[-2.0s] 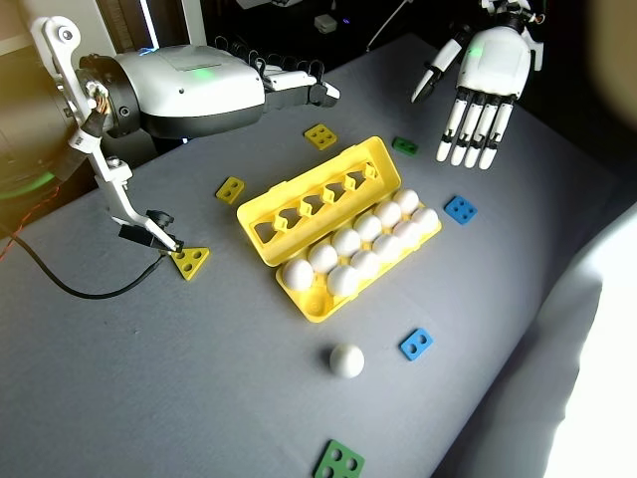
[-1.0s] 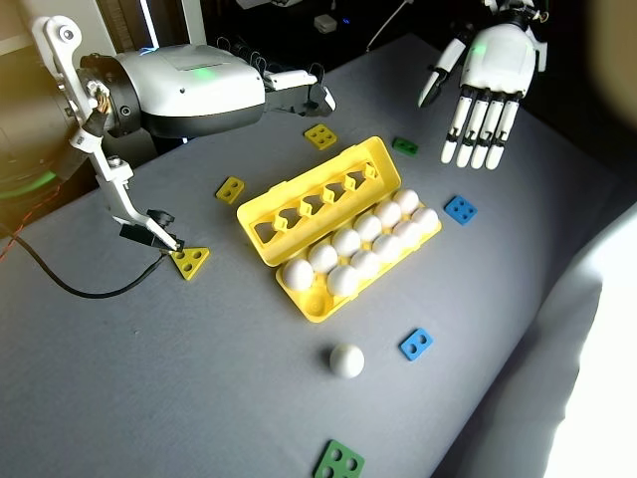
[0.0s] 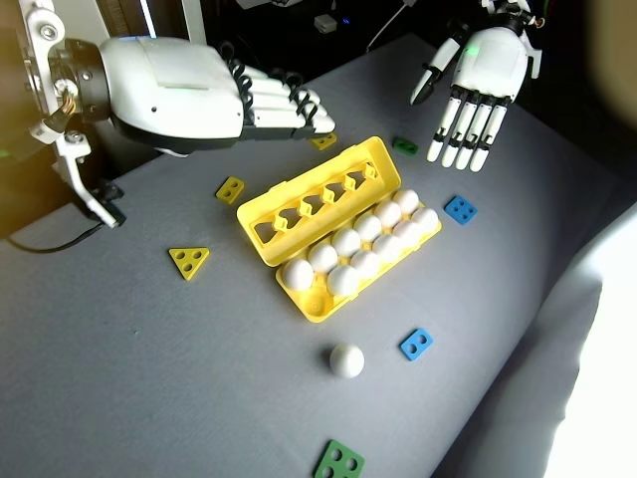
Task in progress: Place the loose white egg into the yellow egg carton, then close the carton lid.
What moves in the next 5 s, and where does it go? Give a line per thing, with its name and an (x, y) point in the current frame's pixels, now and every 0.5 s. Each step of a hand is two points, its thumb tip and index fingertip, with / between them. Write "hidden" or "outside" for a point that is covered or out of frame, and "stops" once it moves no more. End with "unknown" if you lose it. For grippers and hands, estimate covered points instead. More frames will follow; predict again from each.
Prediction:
left robot hand: (244, 119)/(317, 102) (247, 204)/(326, 213) (274, 254)/(356, 271) (340, 318)/(399, 328) (376, 356)/(418, 359) (398, 370)/(433, 370) (395, 376)/(429, 378) (390, 371)/(422, 374) (379, 366)/(411, 367) (369, 362)/(401, 363) (360, 362)/(392, 366)
right robot hand: (411, 104)/(431, 160) (416, 98)/(435, 155) (416, 93)/(433, 151) (411, 82)/(420, 142) (405, 73)/(408, 135) (399, 72)/(399, 134) (395, 68)/(394, 130) (392, 70)/(389, 131) stops

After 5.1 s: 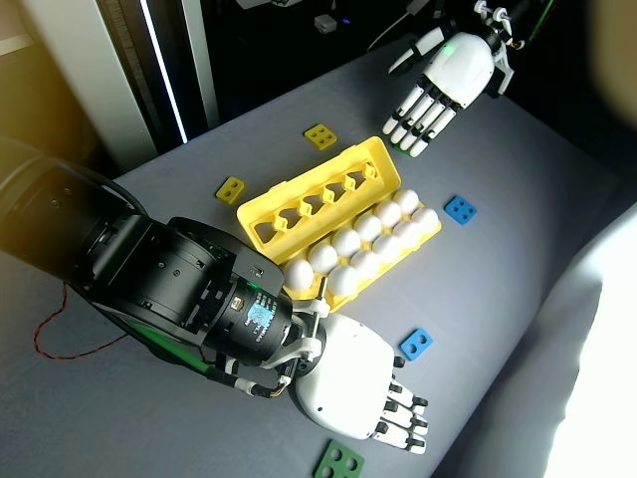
left robot hand: (358, 362)/(390, 366) (354, 365)/(389, 372) (346, 364)/(380, 371) (343, 362)/(374, 367) (345, 361)/(376, 366) (357, 360)/(390, 366) (365, 350)/(400, 358) (354, 321)/(389, 329) (335, 303)/(369, 310) (321, 302)/(355, 310) (315, 304)/(349, 313)

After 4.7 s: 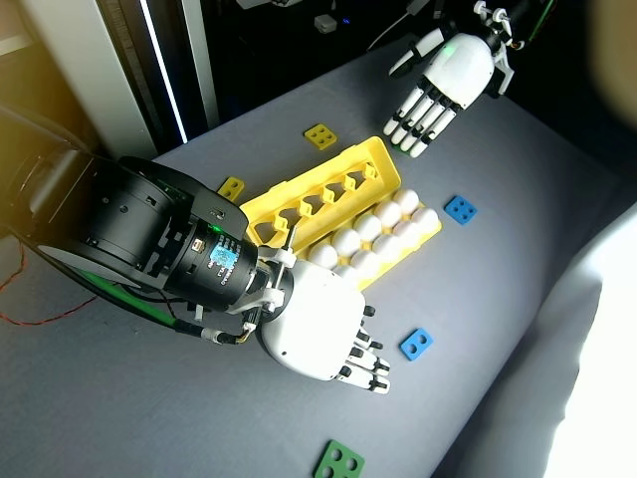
left robot hand: (317, 304)/(351, 312) (314, 305)/(347, 314) (315, 303)/(350, 311) (316, 301)/(354, 310) (314, 301)/(363, 313) (324, 299)/(384, 317) (339, 294)/(402, 318) (291, 279)/(371, 339) (244, 265)/(340, 361) (234, 257)/(315, 367) (229, 257)/(306, 369)
right robot hand: (389, 75)/(386, 134) (389, 75)/(386, 134) (389, 75)/(385, 134) (388, 75)/(384, 134) (388, 75)/(384, 134) (387, 74)/(383, 134) (383, 75)/(381, 134) (377, 83)/(377, 139) (371, 91)/(374, 143) (362, 90)/(362, 144) (356, 88)/(353, 144)

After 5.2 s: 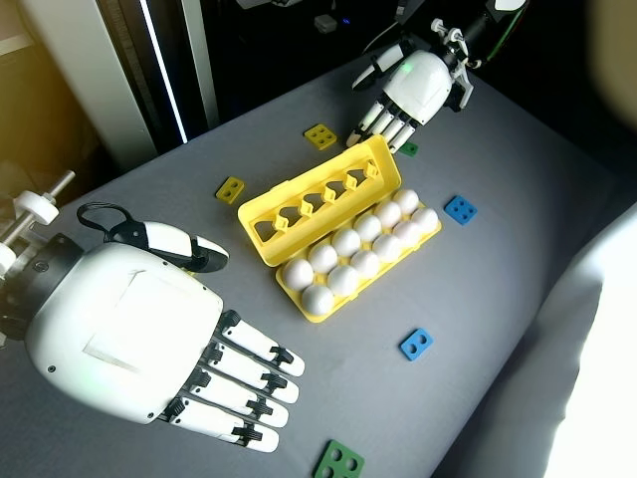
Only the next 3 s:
yellow egg carton lid: (320, 200) (323, 199) (355, 237) (362, 244) stops
left robot hand: (228, 258)/(304, 369) (226, 257)/(303, 365) (226, 257)/(304, 363) (225, 257)/(305, 363) (227, 272)/(311, 367) (230, 291)/(318, 371) (233, 310)/(325, 376)
right robot hand: (353, 88)/(349, 144) (356, 88)/(353, 146) (372, 95)/(373, 156) (380, 89)/(384, 154) (392, 85)/(398, 149) (406, 82)/(414, 145) (420, 79)/(431, 140)

